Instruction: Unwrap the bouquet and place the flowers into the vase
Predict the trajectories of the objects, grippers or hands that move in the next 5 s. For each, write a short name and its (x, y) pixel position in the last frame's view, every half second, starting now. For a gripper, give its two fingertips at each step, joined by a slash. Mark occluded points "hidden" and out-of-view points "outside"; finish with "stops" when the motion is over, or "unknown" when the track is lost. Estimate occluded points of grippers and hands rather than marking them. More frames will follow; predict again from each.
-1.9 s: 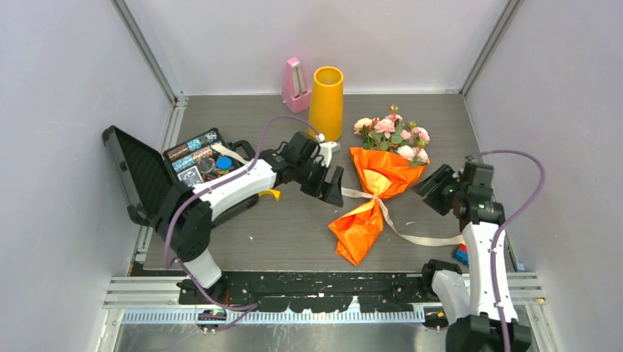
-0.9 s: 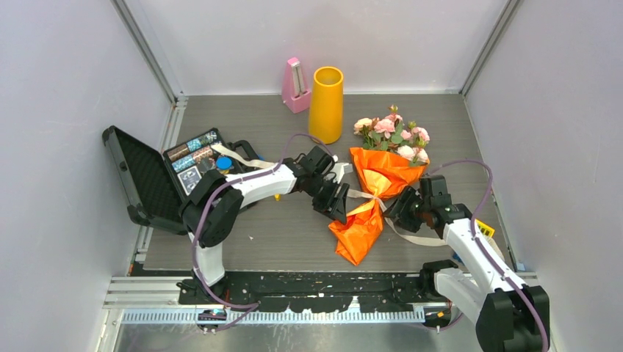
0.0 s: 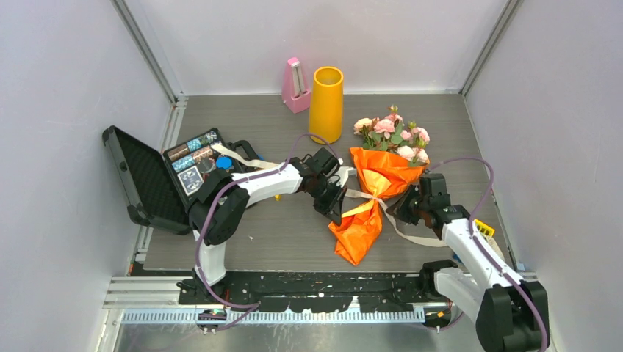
robot's right gripper: (388, 211)/(388, 211) (390, 208)/(400, 215) (381, 212)/(395, 221) (382, 215)/(397, 223) (376, 218)/(394, 224) (387, 222)/(394, 224) (392, 201)/(392, 201) (387, 188)/(387, 188) (377, 181)/(377, 181) (373, 175)/(374, 175) (376, 173)/(376, 173)

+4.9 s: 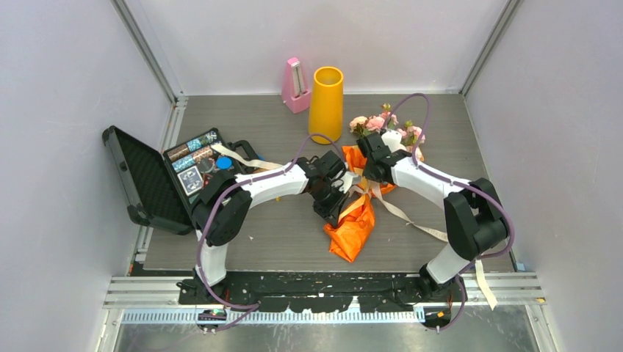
robot's left gripper: (336, 226)/(336, 227) (339, 225)/(339, 225) (339, 225)/(340, 225) (339, 225)/(340, 225) (339, 225)/(340, 226) (339, 225)/(340, 225) (336, 224)/(337, 225) (337, 210)/(348, 219) (337, 196)/(351, 204) (335, 194)/(349, 200) (340, 215)/(353, 220)
robot's right gripper: (374, 174)/(374, 174) (379, 171)/(380, 171) (379, 168)/(379, 168) (376, 156)/(376, 156) (375, 151)/(375, 151) (378, 151)/(378, 151) (387, 175)/(387, 175) (393, 218)/(395, 219) (393, 208)/(406, 216) (376, 188)/(384, 190) (371, 188)/(378, 190)

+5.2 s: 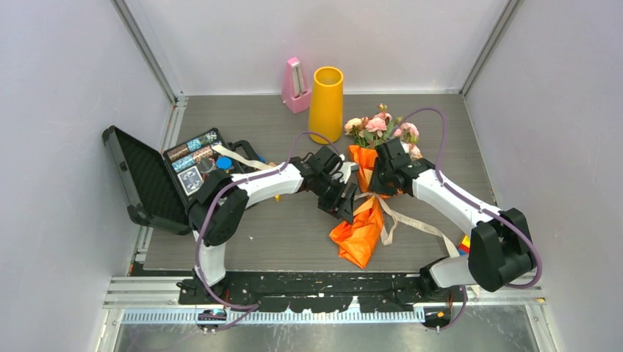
pink flower bouquet in orange wrapping: (377, 184) (377, 184) (377, 185) (378, 186) (379, 188) (380, 190) (380, 190) (380, 190) (381, 191) (384, 194) (387, 196)
robot's left gripper: (340, 217)/(352, 221) (344, 223)/(351, 226) (346, 225)/(347, 226) stops
robot's right gripper: (369, 189)/(376, 191) (374, 193)/(381, 196) (379, 196)/(379, 196) (385, 194)/(385, 194) (393, 200)/(393, 200) (389, 201)/(392, 202) (378, 197)/(383, 199) (376, 199)/(380, 201) (374, 202)/(379, 203) (380, 203)/(380, 203) (388, 208)/(388, 208)

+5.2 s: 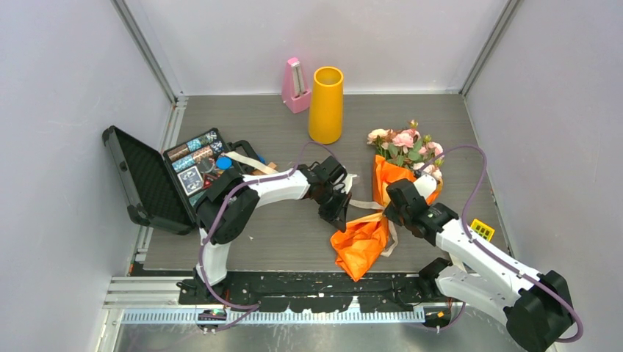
long beige ribbon: (371, 206) (374, 207) (368, 210) (366, 210) (366, 210) (366, 210) (366, 208) (364, 207) (362, 206) stops
robot's left gripper: (344, 229)/(344, 230) (344, 229)/(345, 229) (339, 227)/(339, 227) (328, 208)/(340, 217) (349, 207)/(364, 216) (354, 219)/(371, 232) (353, 221)/(363, 228) (356, 223)/(356, 224) (352, 222)/(353, 223) (347, 222)/(347, 223) (342, 221)/(343, 221)
robot's right gripper: (389, 210)/(389, 210) (395, 211)/(395, 211) (400, 206)/(400, 207) (377, 215)/(384, 217) (381, 212)/(387, 214) (379, 211)/(384, 213) (373, 213)/(379, 215) (374, 213)/(374, 213) (382, 214)/(382, 214) (382, 212)/(383, 213) (366, 211)/(371, 211)

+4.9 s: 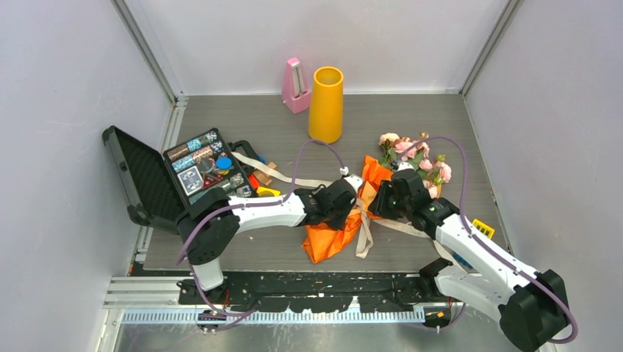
robot's right gripper: (369, 208)/(374, 209) (363, 212)/(370, 212) (362, 212)/(366, 212) (365, 211)/(365, 211) (377, 207)/(377, 207) (369, 213)/(372, 213) (360, 213)/(364, 212) (361, 212)/(361, 212) (370, 208)/(370, 208) (379, 211)/(379, 211) (359, 210)/(365, 210)

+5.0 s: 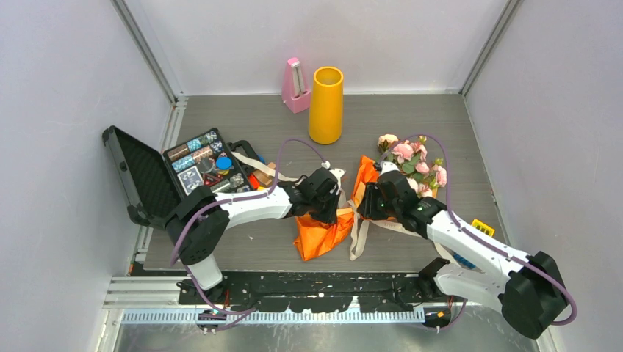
pink flower bouquet in orange wrapping: (374, 196) (374, 196) (374, 196) (374, 196) (376, 198) (380, 204) (384, 209) (387, 210) (390, 211) stops
robot's left gripper: (335, 220)/(336, 220) (335, 220)/(336, 220) (335, 220)/(335, 220) (335, 219)/(336, 220) (336, 219)/(337, 219) (336, 220)/(336, 220) (333, 207)/(346, 215) (353, 208)/(363, 219) (366, 208)/(373, 217) (371, 214)/(376, 221) (378, 217)/(379, 218)
robot's right gripper: (358, 210)/(364, 210) (353, 210)/(361, 209) (354, 212)/(358, 211) (364, 209)/(364, 209) (368, 212)/(368, 212) (367, 219)/(367, 219) (369, 221)/(370, 221) (374, 218)/(375, 218) (376, 221)/(377, 222) stops

